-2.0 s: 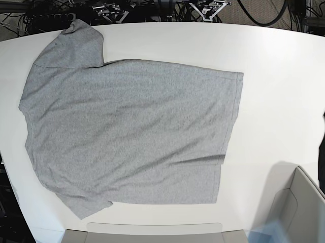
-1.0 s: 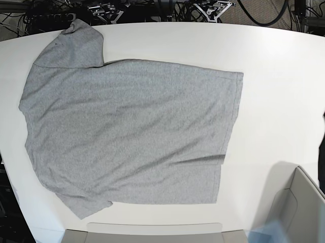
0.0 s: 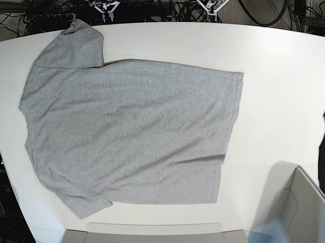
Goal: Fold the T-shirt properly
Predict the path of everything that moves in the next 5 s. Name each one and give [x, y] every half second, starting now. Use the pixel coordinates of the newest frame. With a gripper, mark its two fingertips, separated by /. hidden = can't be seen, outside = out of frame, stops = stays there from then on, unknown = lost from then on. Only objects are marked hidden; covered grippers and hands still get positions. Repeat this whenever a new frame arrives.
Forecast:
robot's left gripper: outside outside outside outside outside outside outside outside [224, 5]/[220, 4] [225, 31]/[220, 30] [221, 64]/[215, 65]
robot's right gripper: [111, 3]/[111, 3] outside outside outside [83, 14]/[78, 14] [60, 30]/[51, 27] [60, 41]/[52, 37] [67, 42]/[59, 38] [76, 42]/[68, 39] stops

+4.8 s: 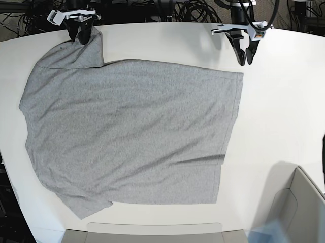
grey T-shirt: [123, 126] [123, 126] [123, 126] [123, 126] [123, 126] [123, 126] [123, 126] [123, 126] [125, 126] [138, 117] [151, 110]
robot's left gripper: [227, 58]/[221, 58] [229, 72]/[224, 73] [232, 74]/[227, 75] [223, 79]/[219, 80] [229, 76]/[224, 77] [227, 76]/[223, 77] [231, 77]/[227, 77] [222, 79]/[218, 79] [224, 76]/[224, 76] [243, 57]/[243, 57] [258, 47]/[257, 47]
robot's right gripper: [75, 43]/[68, 40] [75, 43]/[67, 40] [75, 43]/[67, 40] [75, 43]/[67, 40] [75, 43]/[68, 40] [75, 43]/[68, 40] [75, 43]/[68, 40] [75, 43]/[68, 40] [72, 40]/[71, 40] [64, 34]/[63, 34] [64, 42]/[63, 42]

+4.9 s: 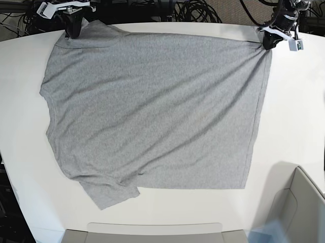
grey T-shirt: [151, 108] [151, 116] [152, 124] [152, 130] [151, 134] [151, 137] stops
robot's left gripper: [257, 47]/[256, 47] [256, 58]/[255, 58] [261, 85]/[260, 85] [256, 101]/[255, 101] [252, 117]/[252, 117] [252, 127]/[251, 127] [257, 128]/[251, 128] [259, 108]/[253, 107] [256, 104]/[249, 103] [261, 103]/[254, 103] [263, 100]/[255, 99]
robot's right gripper: [64, 38]/[63, 38] [71, 59]/[70, 59] [69, 81]/[68, 81] [59, 105]/[58, 105] [59, 121]/[58, 121] [60, 139]/[59, 139] [71, 145]/[60, 144] [55, 110]/[45, 106] [45, 86]/[38, 80] stops

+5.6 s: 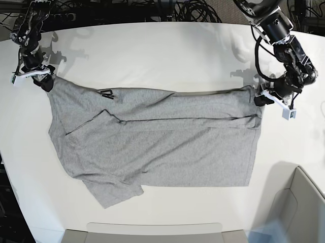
grey T-shirt: [150, 138] [150, 138] [154, 120] [159, 103] [161, 98] [161, 98] [161, 98] [162, 96] [162, 94] [162, 92] [162, 92]
robot's left gripper: [257, 102]/[250, 102] [242, 99]/[241, 99] [259, 78]/[257, 78] [266, 55]/[265, 54] [274, 50]/[266, 48] [292, 59]/[283, 57] [281, 85]/[275, 83] [281, 84]/[275, 83] [281, 84]/[275, 83] [277, 89]/[271, 87] [275, 89]/[269, 87]
robot's right gripper: [42, 88]/[36, 82] [38, 86]/[38, 86] [31, 75]/[31, 75] [33, 61]/[33, 61] [37, 62]/[35, 61] [21, 76]/[11, 74] [59, 129]/[47, 130] [85, 136]/[74, 136] [79, 108]/[68, 108] [70, 136]/[57, 136] [83, 159]/[73, 158]

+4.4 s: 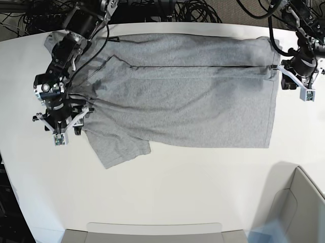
grey T-shirt: [162, 92] [162, 92] [162, 92] [162, 92] [162, 92] [162, 92] [162, 92] [162, 92] [163, 100] stops
robot's left gripper: [280, 89]/[274, 87] [275, 90]/[269, 88] [274, 89]/[268, 87] [277, 111]/[267, 108] [264, 152]/[255, 150] [269, 153]/[261, 153] [266, 140]/[257, 140] [260, 138]/[259, 138] [266, 145]/[265, 145] [269, 145]/[268, 146] [272, 132]/[271, 132]
robot's right gripper: [72, 123]/[60, 123] [76, 158]/[65, 157] [98, 151]/[88, 150] [109, 152]/[100, 151] [108, 152]/[99, 151] [106, 152]/[96, 151] [105, 152]/[96, 151] [104, 151]/[103, 151] [104, 177]/[103, 177] [99, 177]/[98, 178] [91, 165]/[90, 165]

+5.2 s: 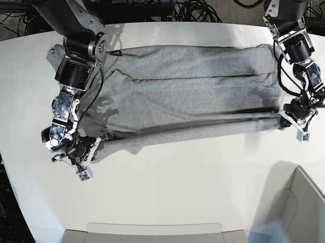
grey T-shirt: [161, 94] [160, 87] [160, 82] [162, 80] [164, 78] [164, 78] [165, 78] [166, 79] [168, 80] [173, 83] [178, 85]
robot's left gripper: [275, 125]/[275, 125] [273, 105]/[272, 104] [275, 88]/[274, 88] [270, 76]/[269, 76] [270, 74]/[269, 74] [275, 76]/[264, 72] [276, 81]/[265, 77] [282, 76]/[271, 72] [274, 69]/[270, 68] [278, 79]/[277, 79] [291, 92]/[290, 91]
robot's right gripper: [87, 155]/[86, 155] [75, 134]/[75, 134] [68, 113]/[67, 113] [71, 87]/[71, 88] [73, 77]/[73, 78] [79, 73]/[68, 78] [83, 72]/[69, 78] [84, 72]/[70, 77] [84, 75]/[70, 80] [85, 78]/[71, 83] [86, 79]/[72, 84]

